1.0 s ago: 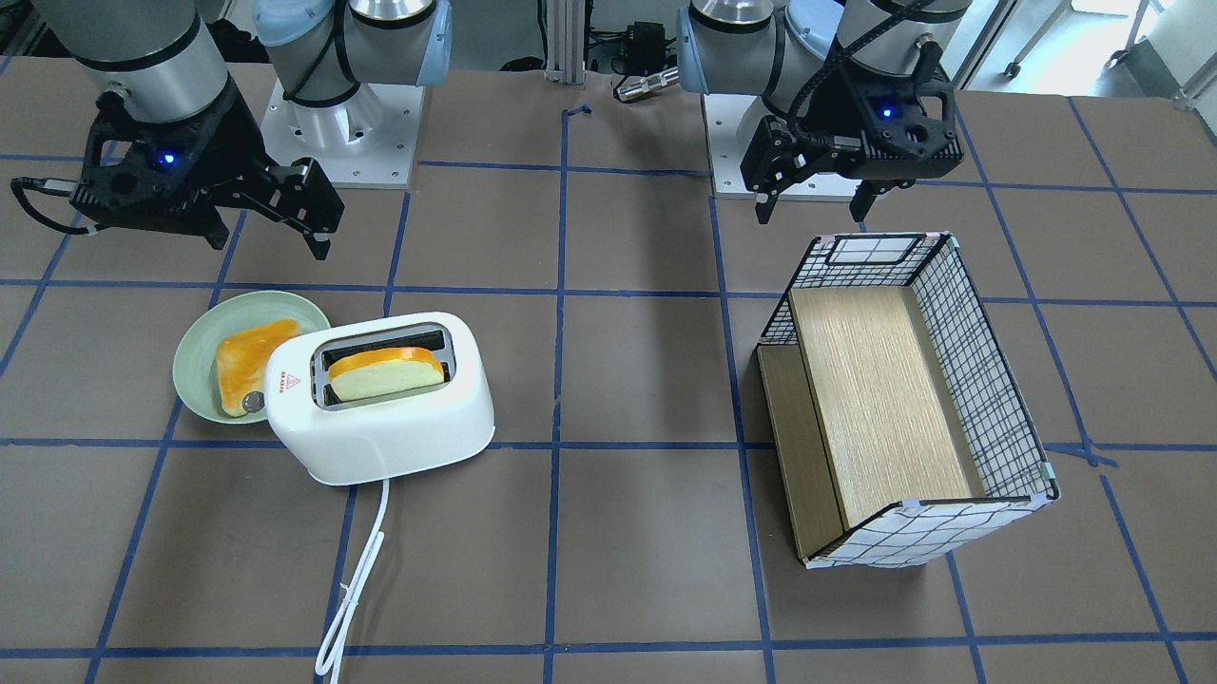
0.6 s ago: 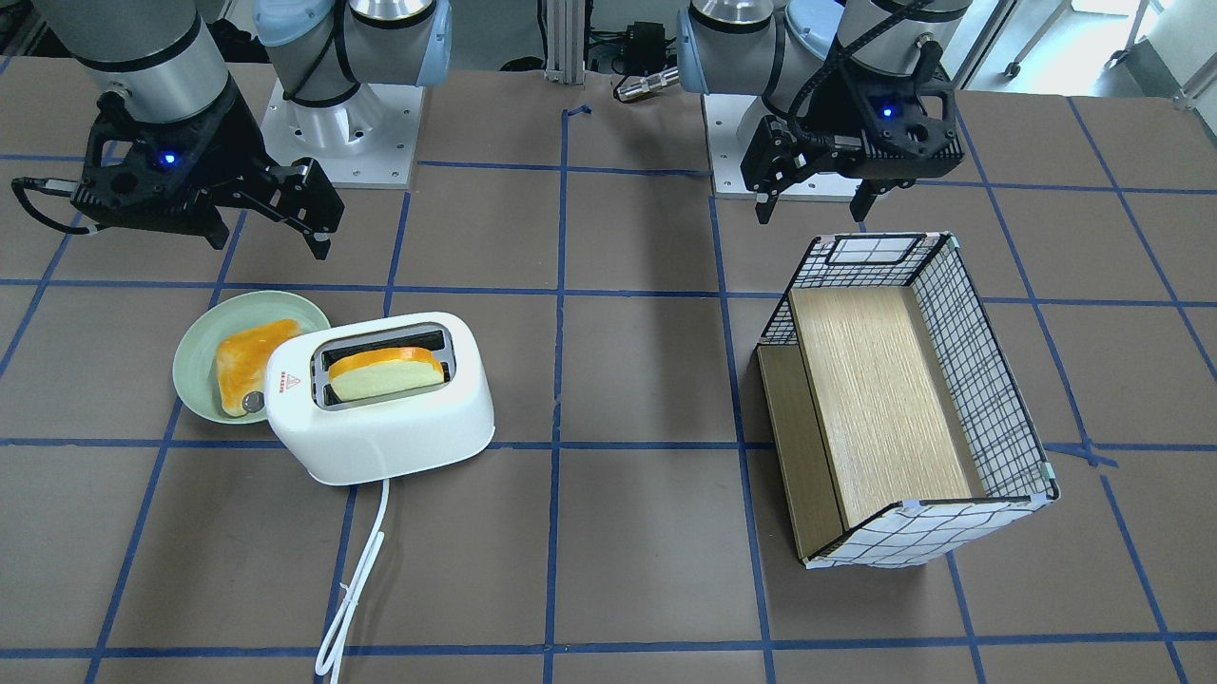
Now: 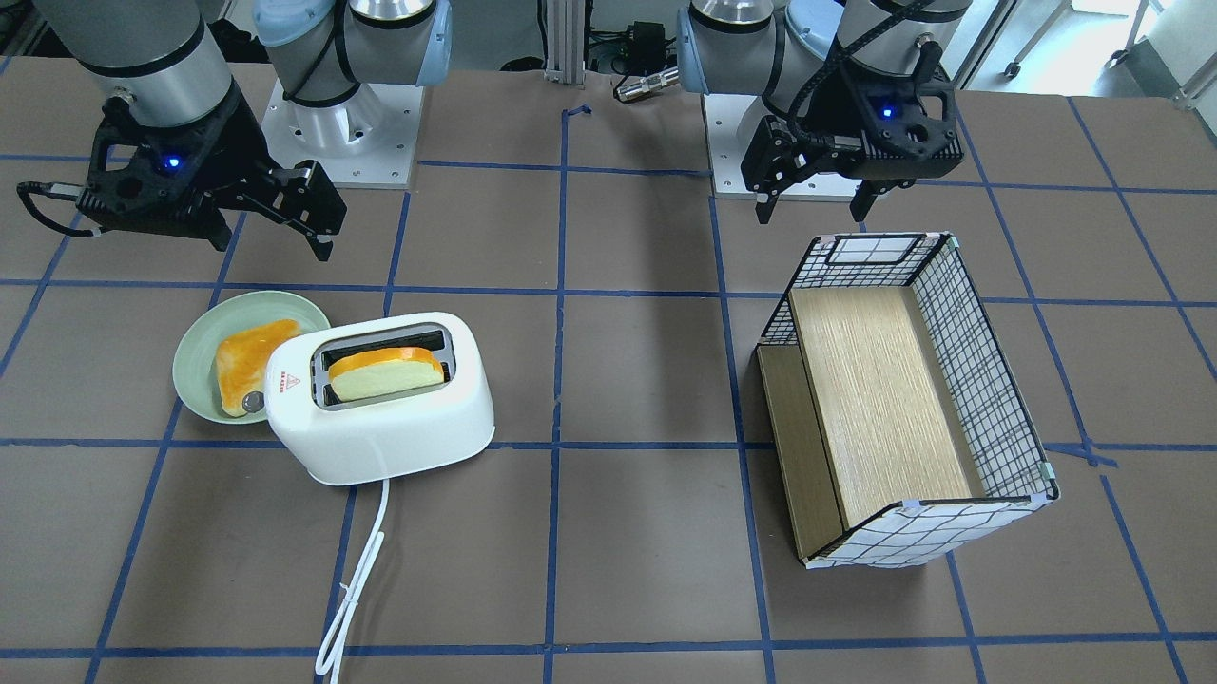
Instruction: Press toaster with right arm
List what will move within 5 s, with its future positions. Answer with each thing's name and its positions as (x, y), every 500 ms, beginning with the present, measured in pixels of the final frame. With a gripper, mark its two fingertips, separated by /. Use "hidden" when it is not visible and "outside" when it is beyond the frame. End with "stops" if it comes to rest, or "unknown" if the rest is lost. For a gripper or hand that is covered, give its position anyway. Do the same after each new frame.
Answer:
robot's right gripper: (323, 253)/(231, 244) (321, 253)/(228, 244) (322, 254)/(229, 245) (316, 257)/(223, 247) (297, 266)/(219, 257) (202, 282)/(197, 281) (205, 328)/(204, 328) (230, 370)/(230, 370) (242, 384)/(242, 384) (249, 387)/(249, 387) (255, 391)/(255, 391)

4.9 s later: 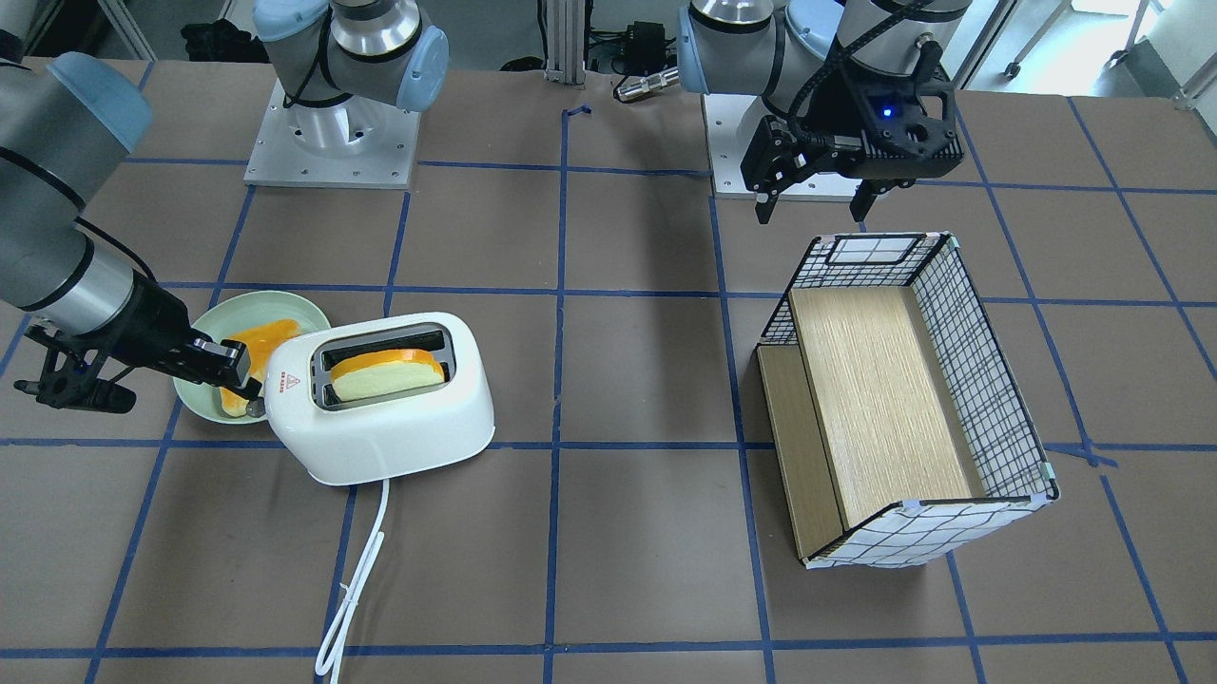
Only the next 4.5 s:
robot's right gripper: (255, 391)/(255, 391) (258, 397)/(258, 397) (263, 402)/(263, 402) (265, 405)/(264, 405) (247, 402)/(243, 401) (234, 363)/(177, 357) (197, 312)/(115, 303) (303, 289)/(215, 278) (353, 257)/(263, 247) (352, 249)/(262, 239)

